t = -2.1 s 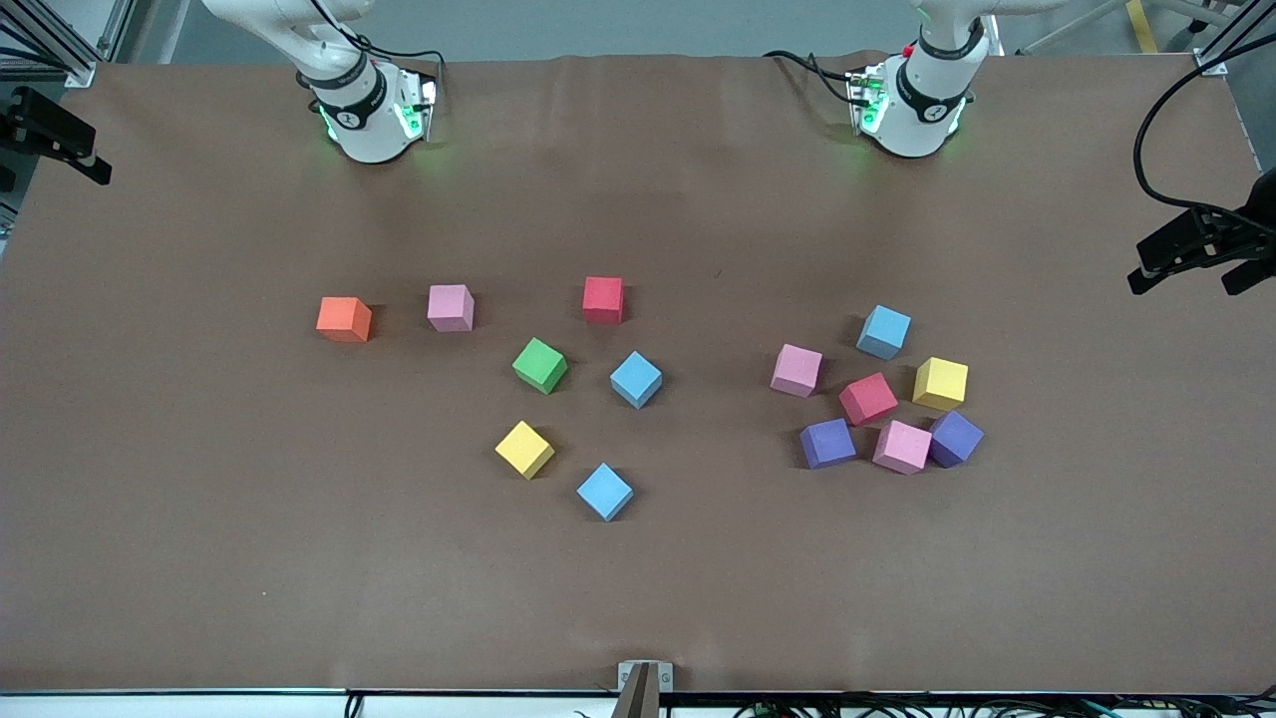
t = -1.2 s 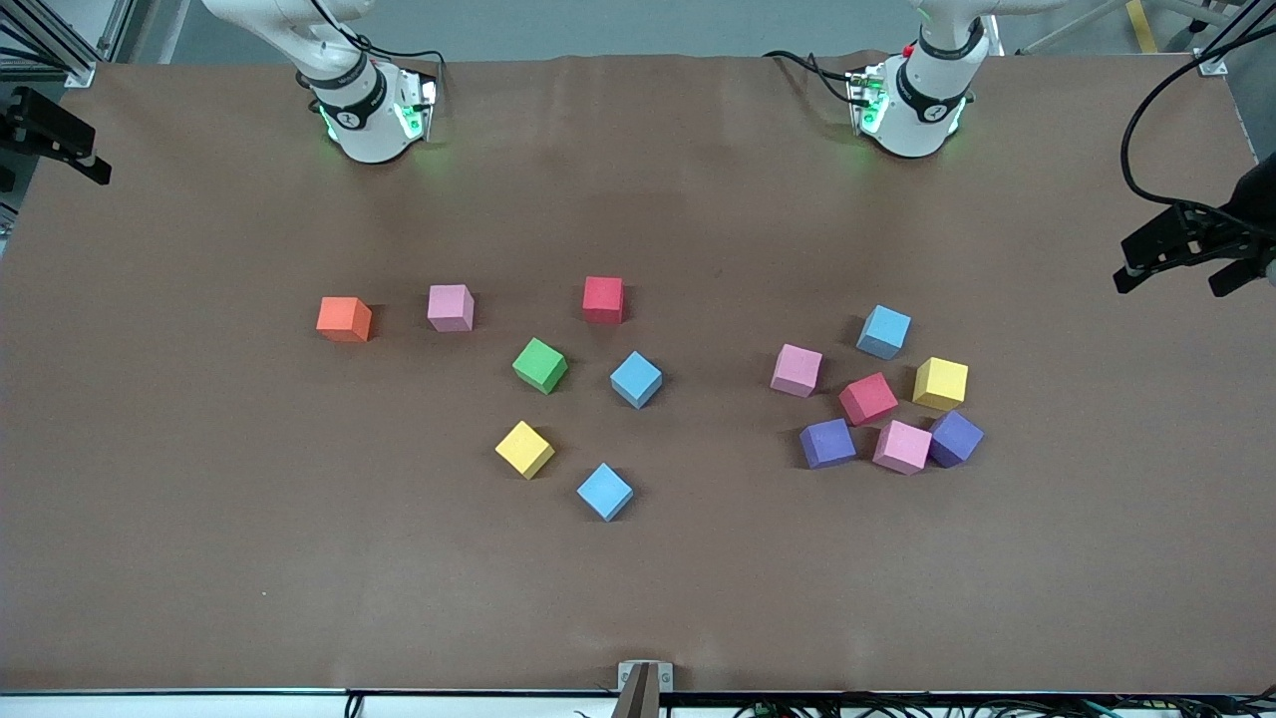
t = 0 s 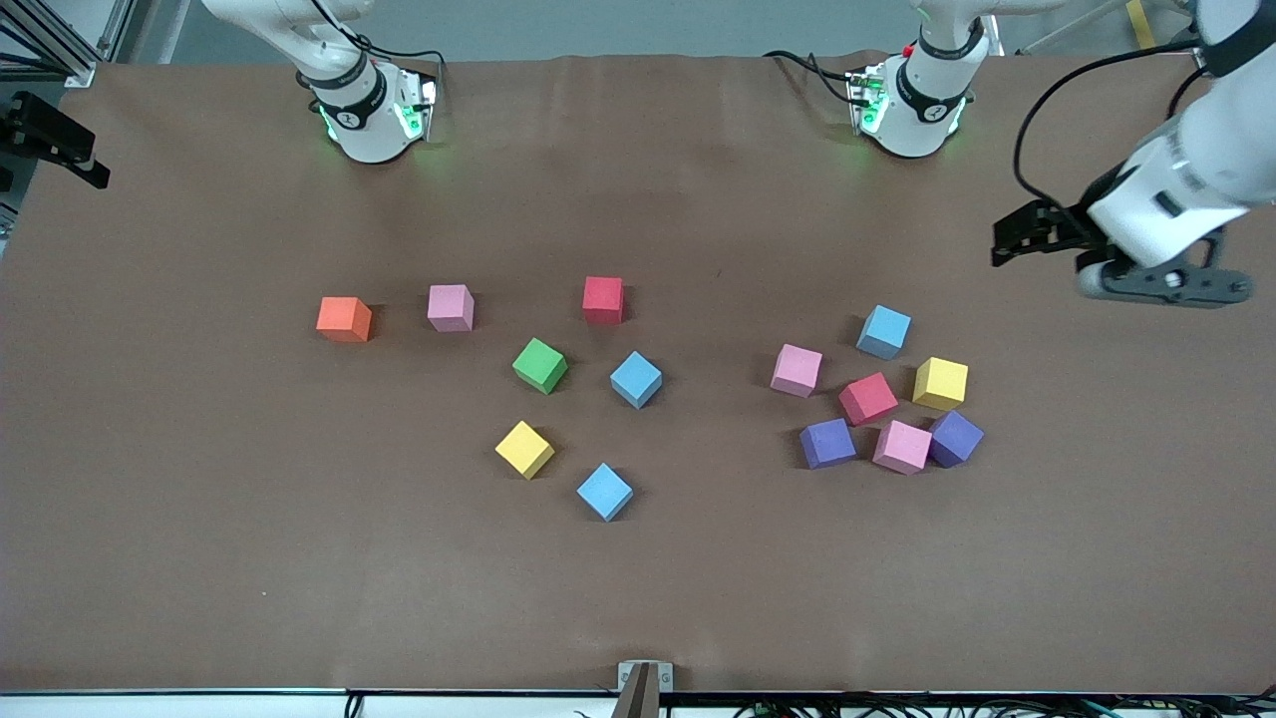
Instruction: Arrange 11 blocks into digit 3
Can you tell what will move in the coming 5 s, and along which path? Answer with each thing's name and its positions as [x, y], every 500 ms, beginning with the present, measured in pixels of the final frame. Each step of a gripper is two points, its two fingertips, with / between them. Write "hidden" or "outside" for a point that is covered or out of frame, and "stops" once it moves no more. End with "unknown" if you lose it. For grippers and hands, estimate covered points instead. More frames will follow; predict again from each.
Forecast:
light blue cube: [883, 331] [883, 331] [883, 331] [882, 333] [877, 336] [870, 337] [788, 307] [714, 277] [657, 261] [624, 260] [607, 259]
robot's left gripper: [996, 262]/[1074, 269] [889, 279]/[954, 290] [851, 277]/[907, 292] [865, 283]/[914, 307] [862, 310]/[907, 335] [860, 325]/[889, 338] [774, 298]/[804, 304] [693, 270]/[723, 271] [641, 258]/[670, 257] [607, 260]/[636, 259] [594, 260]/[623, 259]
robot's right gripper: [14, 184]/[105, 181] [18, 184]/[108, 181] [18, 186]/[108, 180] [19, 185]/[109, 179] [23, 179]/[112, 174] [25, 182]/[114, 176] [78, 258]/[156, 256] [109, 296]/[185, 298] [230, 311]/[297, 330] [338, 300]/[380, 347] [377, 295]/[396, 353]

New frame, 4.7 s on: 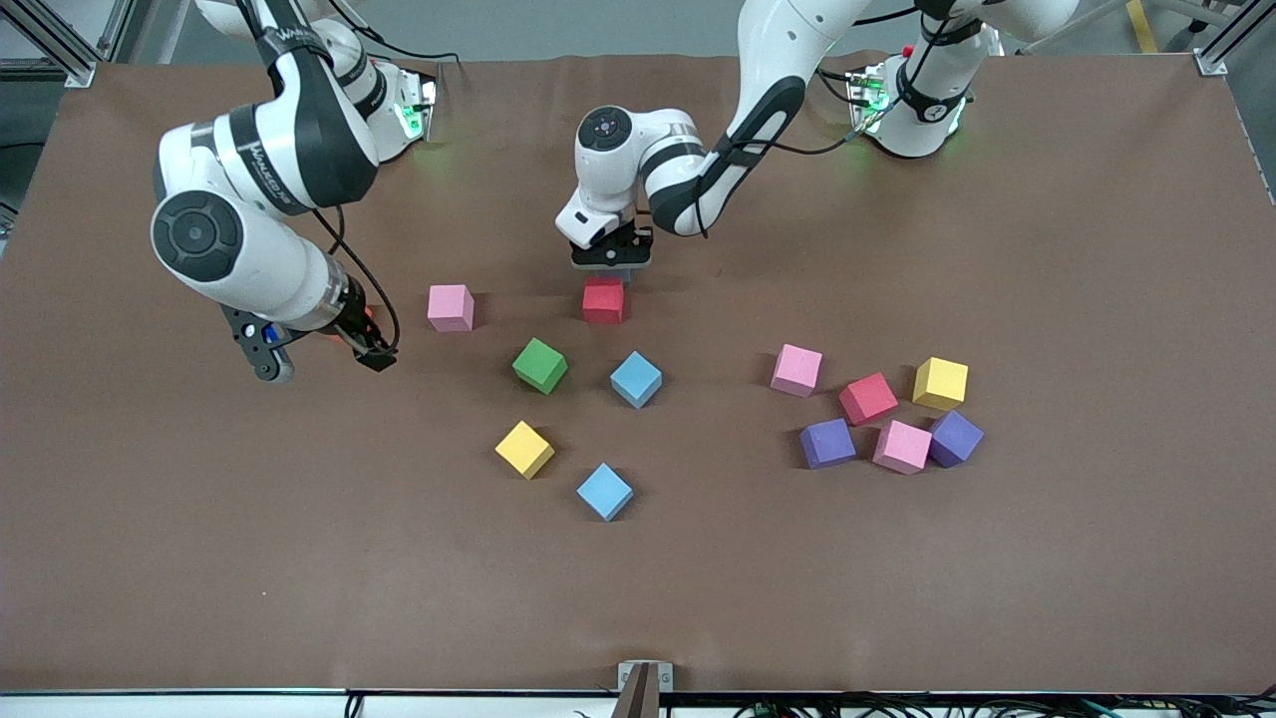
robot's left gripper: [599, 259]/[628, 258] [594, 260]/[622, 259] [585, 260]/[632, 258] [591, 265]/[641, 261] [661, 318]/[715, 317] [741, 346]/[795, 353] [793, 355]/[845, 369] [777, 354]/[828, 369] [765, 357]/[815, 373] stops
robot's right gripper: [360, 297]/[389, 351] [391, 294]/[407, 354] [414, 298]/[431, 356] [433, 316]/[449, 371] [457, 316]/[476, 369] [473, 312]/[510, 353] [474, 312]/[518, 348] [508, 320]/[555, 346] [533, 309]/[581, 331] [510, 347]/[556, 371] [506, 361]/[550, 384]

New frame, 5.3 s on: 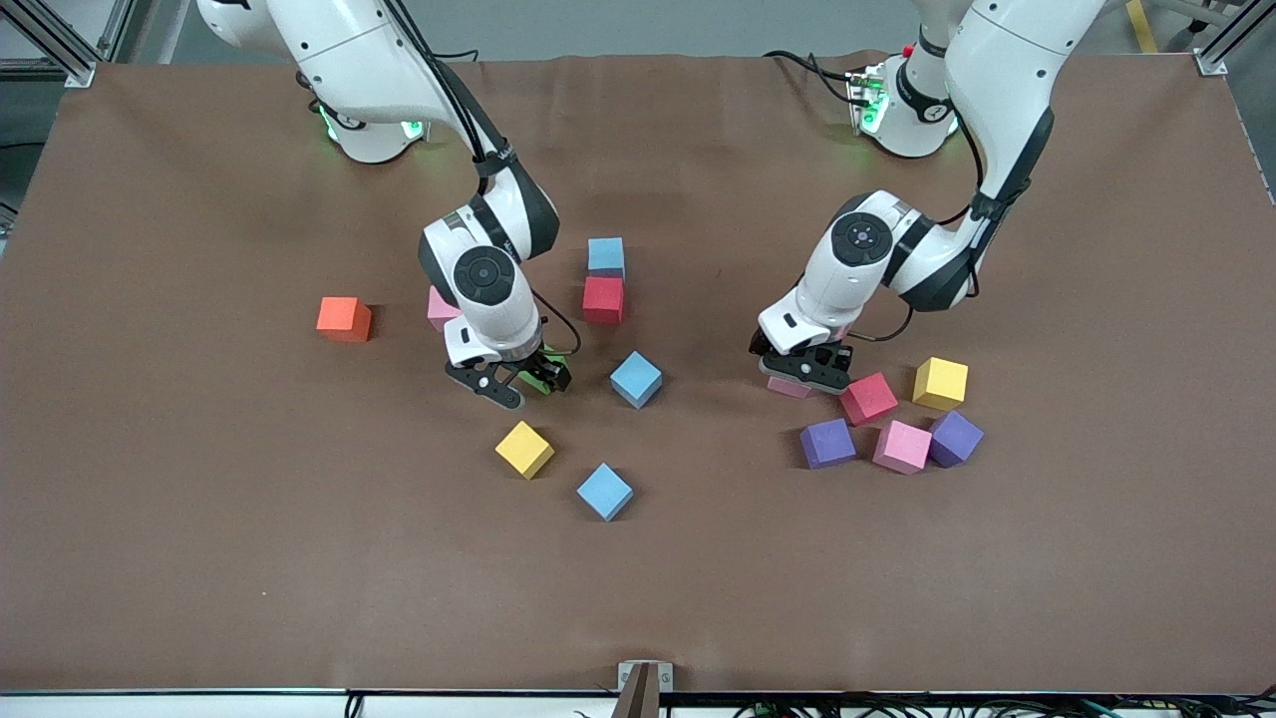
green cube: [540, 367] [545, 365] [568, 351] [588, 338] [593, 334] [597, 333] [599, 332] [601, 330] stops
pink cube: [792, 369] [792, 369] [788, 369] [782, 368] [767, 364] [745, 354] [737, 350] [736, 349] [736, 349] [736, 347] [727, 338]
robot's left gripper: [766, 360]/[816, 374] [765, 357]/[815, 371] [770, 360]/[806, 370] [766, 364]/[797, 365] [755, 367]/[780, 352] [734, 358]/[749, 334] [730, 355]/[744, 331] [729, 354]/[742, 330] [729, 354]/[742, 330] [729, 354]/[742, 329] [721, 344]/[732, 318]
robot's right gripper: [508, 362]/[552, 386] [522, 366]/[551, 381] [561, 357]/[592, 357] [574, 351]/[604, 348] [578, 346]/[608, 345] [583, 347]/[614, 346] [582, 342]/[612, 342] [583, 340]/[613, 339] stops

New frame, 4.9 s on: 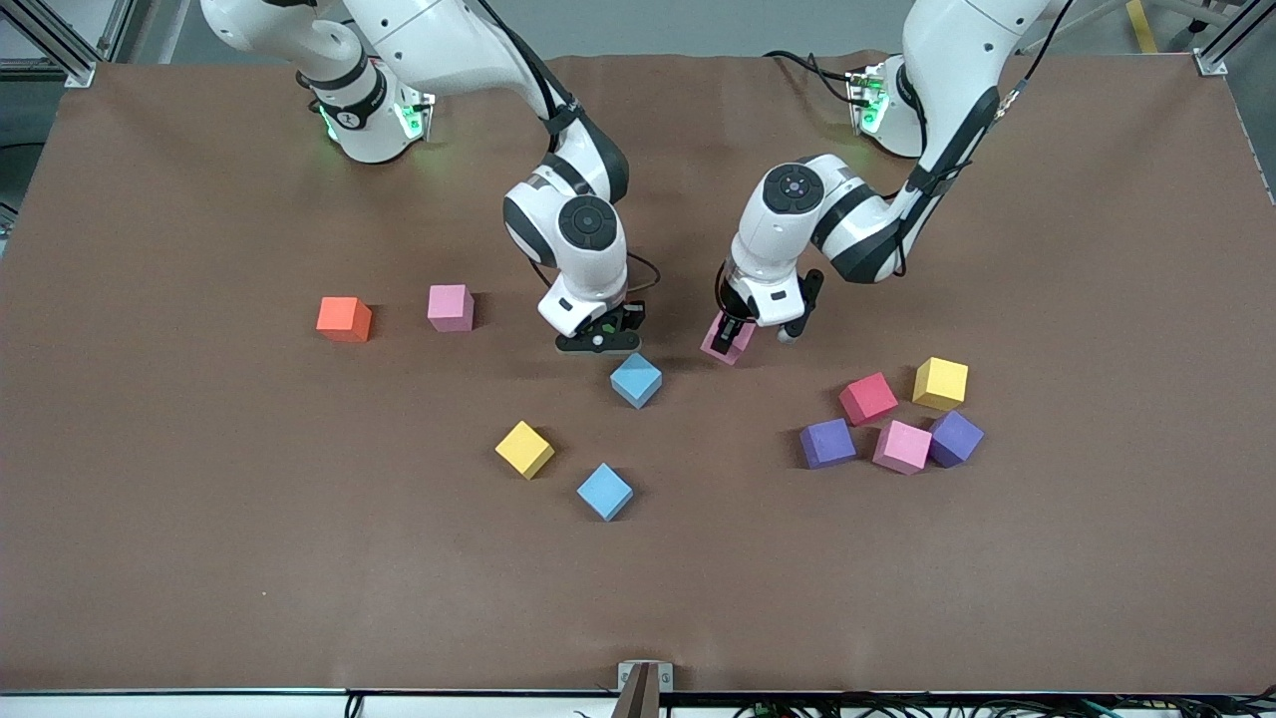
pink cube: [728, 339] [726, 336] [724, 329] [715, 302] [687, 268] [660, 257] [642, 259] stops
robot's left gripper: [721, 345]/[733, 319] [720, 342]/[730, 316] [718, 339]/[728, 313] [712, 307]/[718, 279] [685, 273]/[686, 246] [658, 264]/[660, 238] [640, 267]/[643, 240] [638, 267]/[641, 238] [638, 277]/[642, 232] [644, 265]/[651, 220] [698, 331]/[718, 285]
robot's right gripper: [588, 333]/[618, 332] [588, 333]/[618, 332] [574, 328]/[625, 327] [532, 350]/[586, 356] [442, 371]/[495, 391] [473, 410]/[514, 446] [489, 426]/[527, 463] [500, 433]/[534, 468] stops

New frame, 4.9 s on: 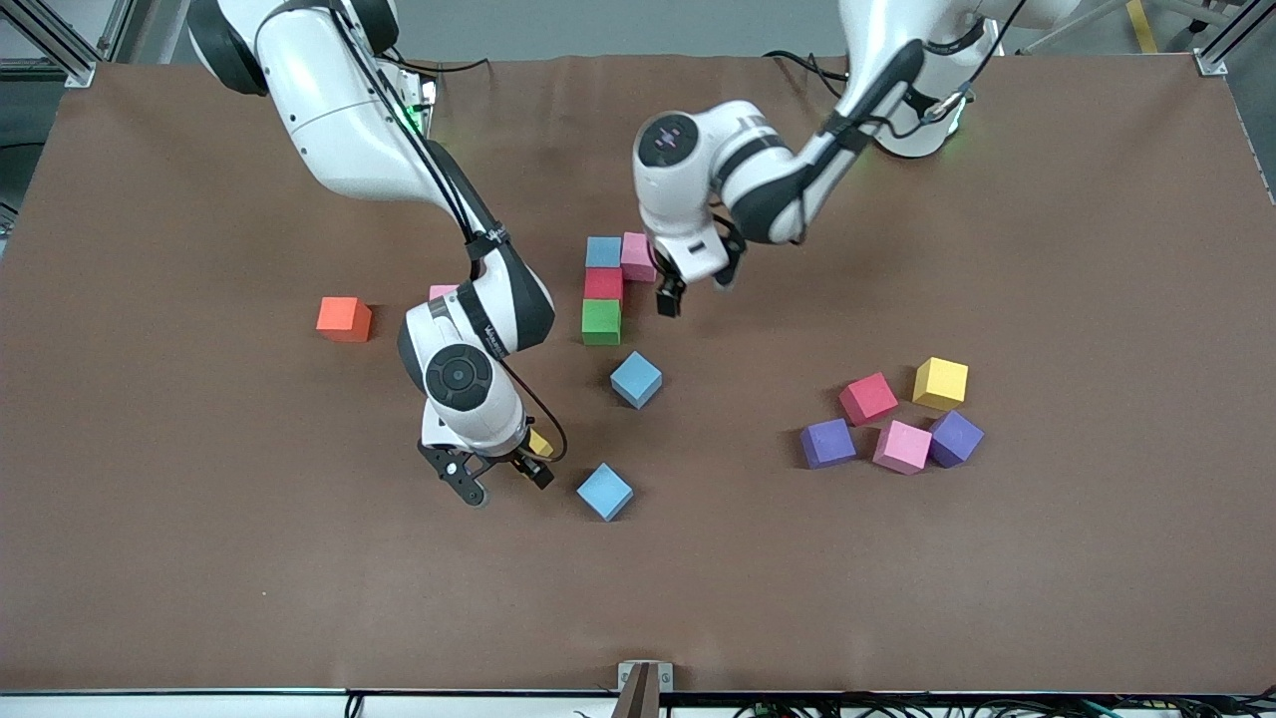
yellow cube: [528, 451] [528, 451] [525, 451] [556, 411] [651, 329] [656, 311] [650, 316] [645, 319] stops
purple cube: [827, 443] [827, 443] [827, 443] [827, 443] [827, 443] [823, 447] [813, 430] [797, 400] [772, 346] [753, 319] [740, 307]
robot's left gripper: [676, 307]/[691, 261] [748, 374]/[784, 334] [804, 426]/[851, 399] [803, 441]/[856, 427] [807, 443]/[859, 432] [808, 450]/[840, 443] [806, 448]/[836, 434] [796, 410]/[817, 385] [772, 352]/[780, 321] [759, 322]/[757, 292] [747, 316]/[744, 286]
robot's right gripper: [499, 439]/[537, 476] [502, 436]/[539, 473] [506, 443]/[528, 468] [542, 400]/[552, 434] [642, 315]/[644, 347] [649, 297]/[651, 327] [641, 303]/[642, 333] [639, 306]/[640, 335] [636, 308]/[636, 337] stops

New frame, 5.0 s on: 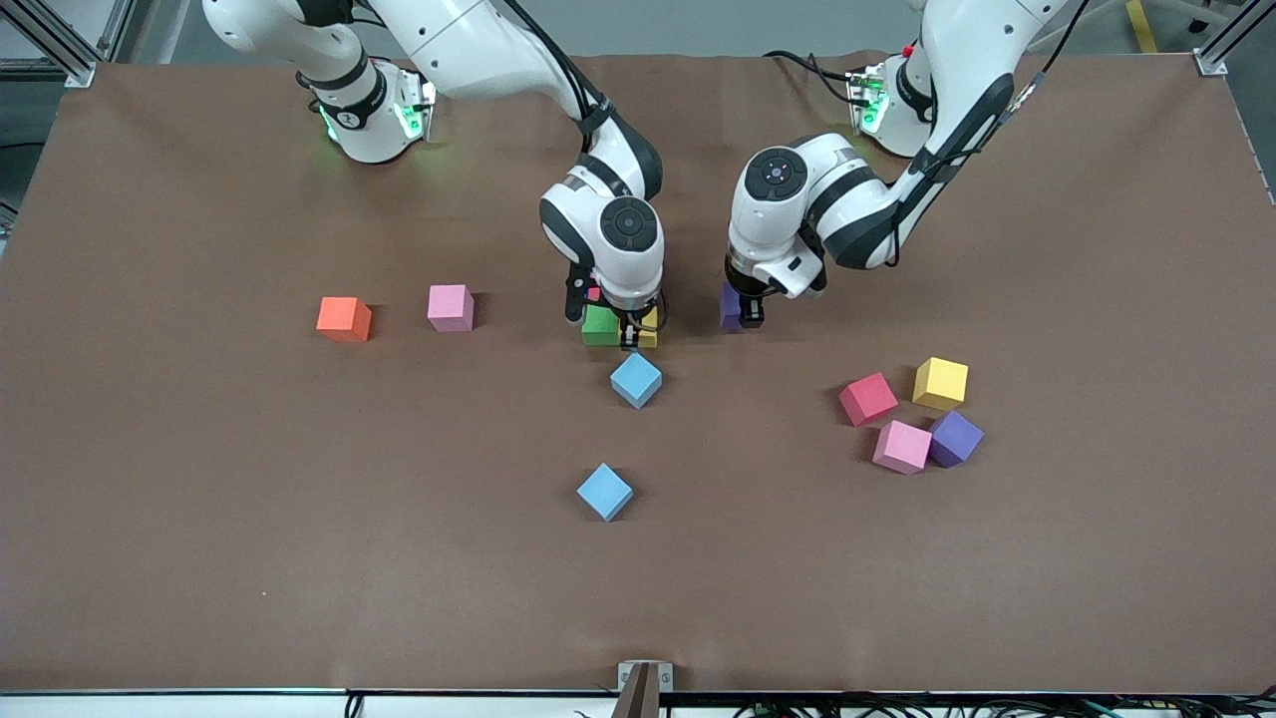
purple cube: [740, 307] [738, 305] [734, 302] [729, 295] [721, 283] [701, 265] [682, 255] [673, 253] stops
light blue cube: [636, 379] [636, 379] [636, 379] [636, 379] [636, 379] [636, 379] [636, 380] [635, 382] [633, 386] [618, 392] [606, 389]
robot's left gripper: [747, 316]/[744, 286] [746, 314]/[742, 285] [743, 313]/[740, 283] [735, 303]/[733, 273] [731, 293]/[730, 263] [705, 270]/[707, 241] [686, 264]/[689, 235] [679, 262]/[682, 233] [677, 261]/[679, 234] [675, 274]/[678, 230] [698, 286]/[699, 239]
robot's right gripper: [633, 311]/[631, 340] [633, 311]/[631, 340] [635, 298]/[632, 344] [634, 293]/[632, 341] [619, 293]/[623, 344] [592, 332]/[627, 373] [602, 349]/[641, 381] [619, 360]/[653, 397] [620, 377]/[642, 399] [601, 393]/[631, 402] [584, 386]/[614, 390]

